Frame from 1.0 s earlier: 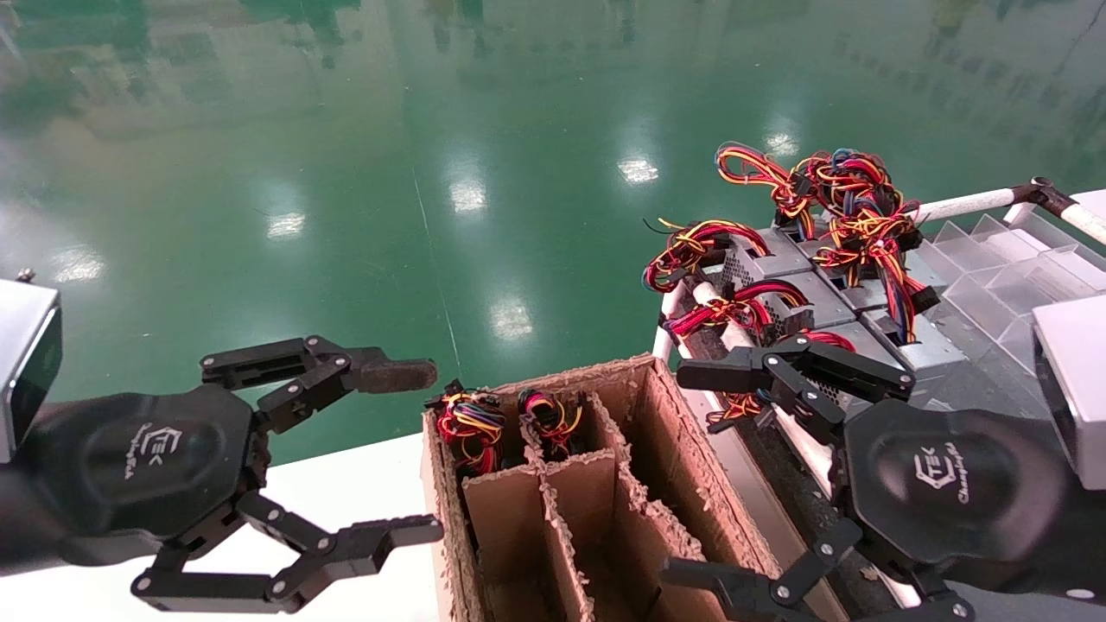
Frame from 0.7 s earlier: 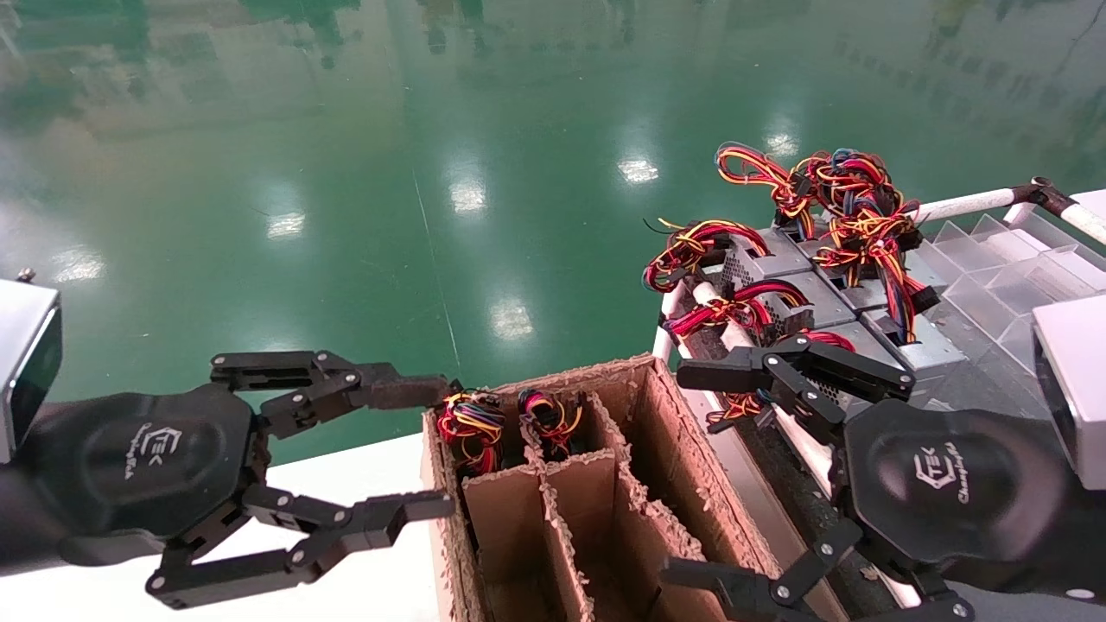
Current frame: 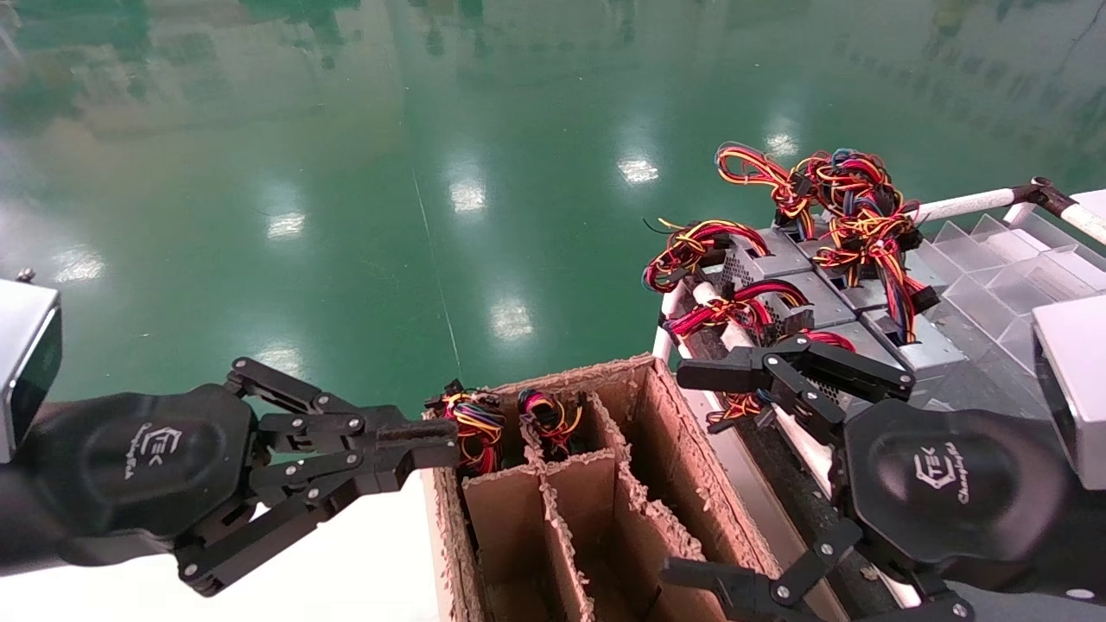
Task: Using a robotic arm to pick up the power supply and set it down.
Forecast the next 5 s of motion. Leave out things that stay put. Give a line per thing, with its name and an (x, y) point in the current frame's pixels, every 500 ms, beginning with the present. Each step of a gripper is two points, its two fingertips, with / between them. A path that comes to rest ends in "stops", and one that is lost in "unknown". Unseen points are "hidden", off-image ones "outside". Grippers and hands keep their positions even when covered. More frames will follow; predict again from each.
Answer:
gray power supply with colored cables: (562, 446) (562, 446) (562, 446) (562, 446) (562, 446) (562, 446) (562, 446) (570, 418) (670, 310) (892, 126) hidden
robot's left gripper: (437, 398)/(437, 368) (438, 390)/(438, 376) (435, 411)/(434, 356) (419, 452)/(420, 325) (402, 477)/(406, 309) stops
robot's right gripper: (672, 573)/(677, 420) (672, 559)/(679, 413) (645, 425)/(670, 341) (561, 422)/(587, 358) (525, 445)/(549, 385) (525, 453)/(542, 407) (530, 435)/(538, 414) (540, 386)/(544, 377) (608, 172)/(613, 163) outside outside

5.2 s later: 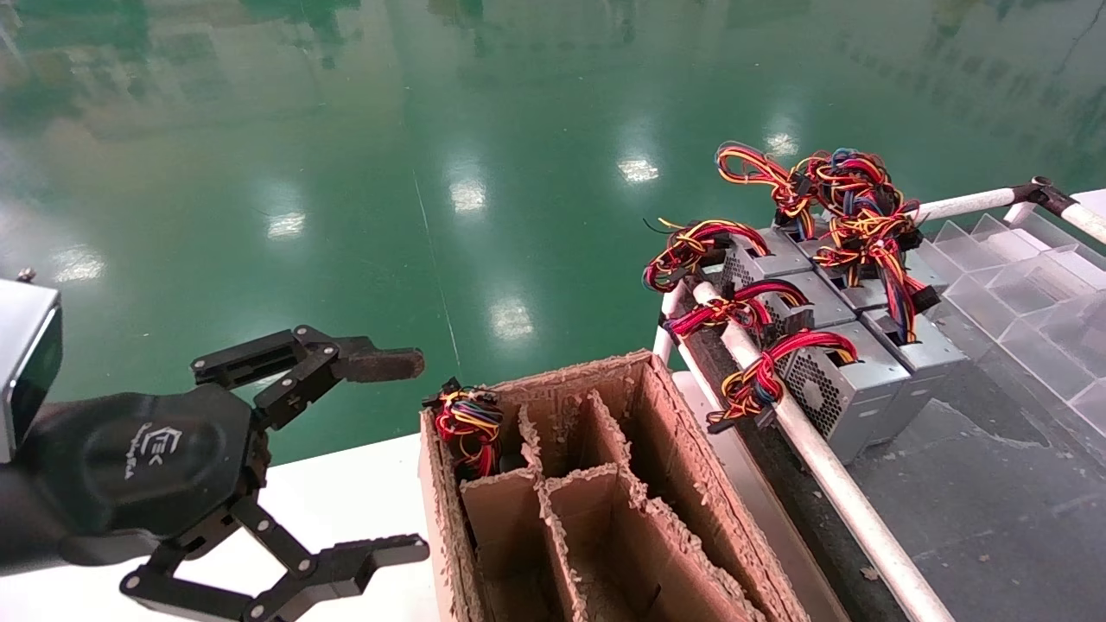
gray power supply with colored cables: hidden hidden (982, 354) (974, 349) (962, 340) (949, 332) stops
robot's right gripper: outside outside (1066, 233)/(1074, 227) (996, 221)/(1004, 215) (969, 224)/(977, 217) (967, 224)/(988, 207) (1013, 142)/(1065, 107) (944, 168)/(1002, 112) (847, 240)/(891, 169) (752, 362)/(777, 268) (674, 564)/(680, 414)

